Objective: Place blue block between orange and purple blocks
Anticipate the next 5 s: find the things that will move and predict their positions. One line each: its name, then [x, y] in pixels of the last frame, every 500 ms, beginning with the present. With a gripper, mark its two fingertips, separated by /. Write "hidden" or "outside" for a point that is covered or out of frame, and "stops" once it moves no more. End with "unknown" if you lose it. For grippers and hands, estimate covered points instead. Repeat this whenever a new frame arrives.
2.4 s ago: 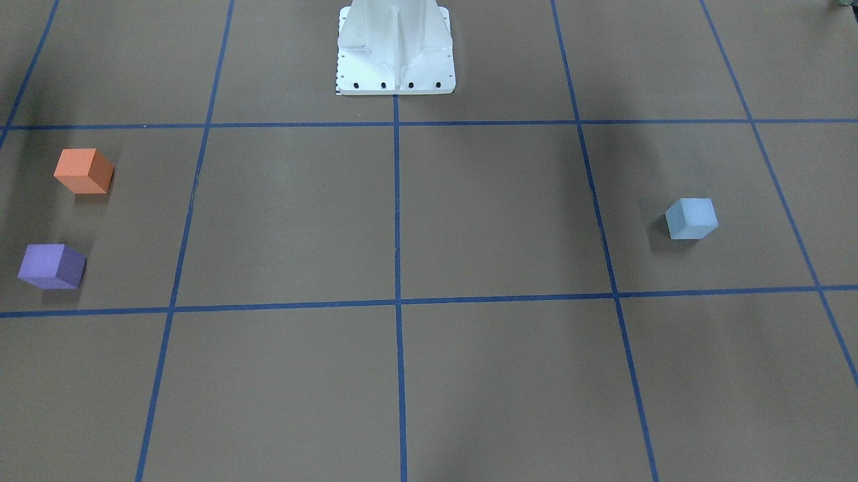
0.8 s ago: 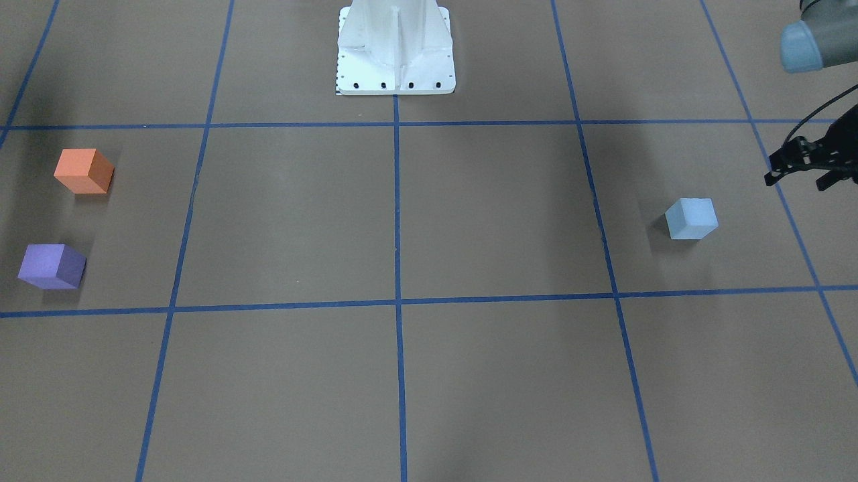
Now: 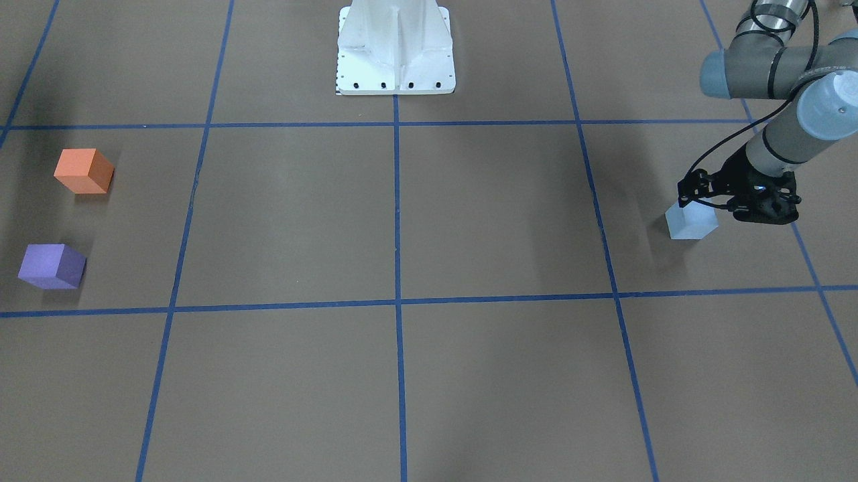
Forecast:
light blue block: [692, 218] [692, 218] [687, 219] [653, 217] [548, 199] [450, 196] [352, 193] [306, 194] [307, 199] stops
robot's left gripper: [727, 207]/[682, 203] [719, 212]/[675, 209] [708, 219]/[666, 216] [674, 222]/[646, 218] [560, 194]/[528, 192] [388, 173]/[355, 173] [326, 186]/[296, 187] [320, 193]/[289, 193] [323, 196]/[293, 196] [325, 197]/[294, 197] [332, 197]/[286, 197]

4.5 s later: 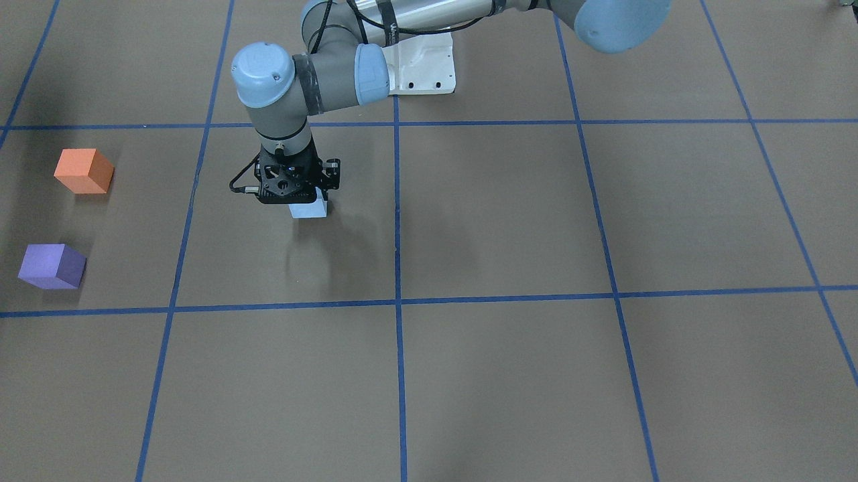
light blue block: [308, 201] [310, 202] [310, 202] [310, 202] [310, 202] [310, 202] [310, 202] [312, 203] [282, 204] [200, 202] [119, 200]
robot's left gripper: [325, 197]/[294, 197] [332, 197]/[286, 197] [353, 199]/[303, 199] [484, 192]/[434, 190] [560, 177]/[510, 174] stops
robot's right gripper: outside outside [47, 193]/outside [221, 199]/[169, 204] [318, 190]/[271, 189] [328, 193]/[283, 191] [327, 196]/[282, 194] [334, 208]/[291, 206] [330, 218]/[300, 217] [263, 216]/[231, 214] [128, 213]/[94, 212]

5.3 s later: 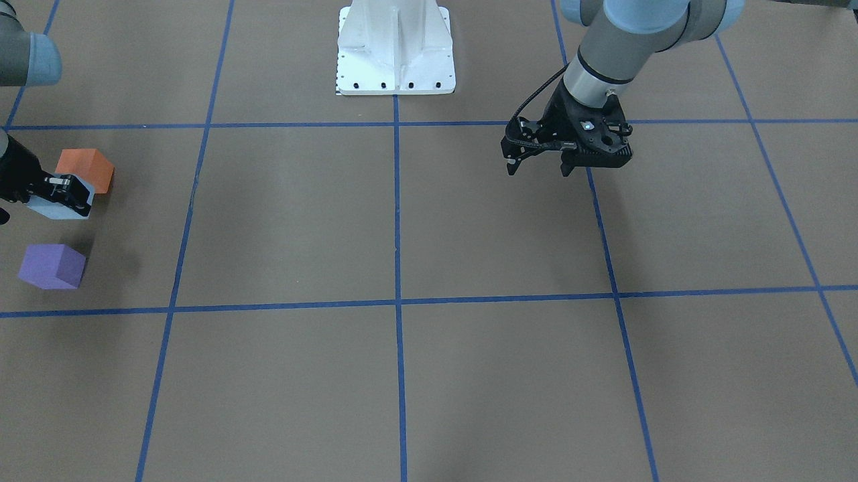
light blue block: [62, 198] [63, 206] [64, 213] stops
robot's left gripper: [561, 174]/[512, 172] [560, 173]/[510, 172] [560, 174]/[510, 172] [560, 174]/[511, 173] [560, 174]/[511, 173] [560, 174]/[511, 172] [562, 174]/[512, 173] [592, 184]/[541, 184] [734, 205]/[677, 201] outside/[828, 200] outside
robot's right gripper: [89, 212]/[56, 211] [81, 227]/[49, 226] [83, 230]/[51, 229] [93, 230]/[61, 230] [97, 230]/[55, 229] [88, 224]/[40, 224] outside outside outside outside outside

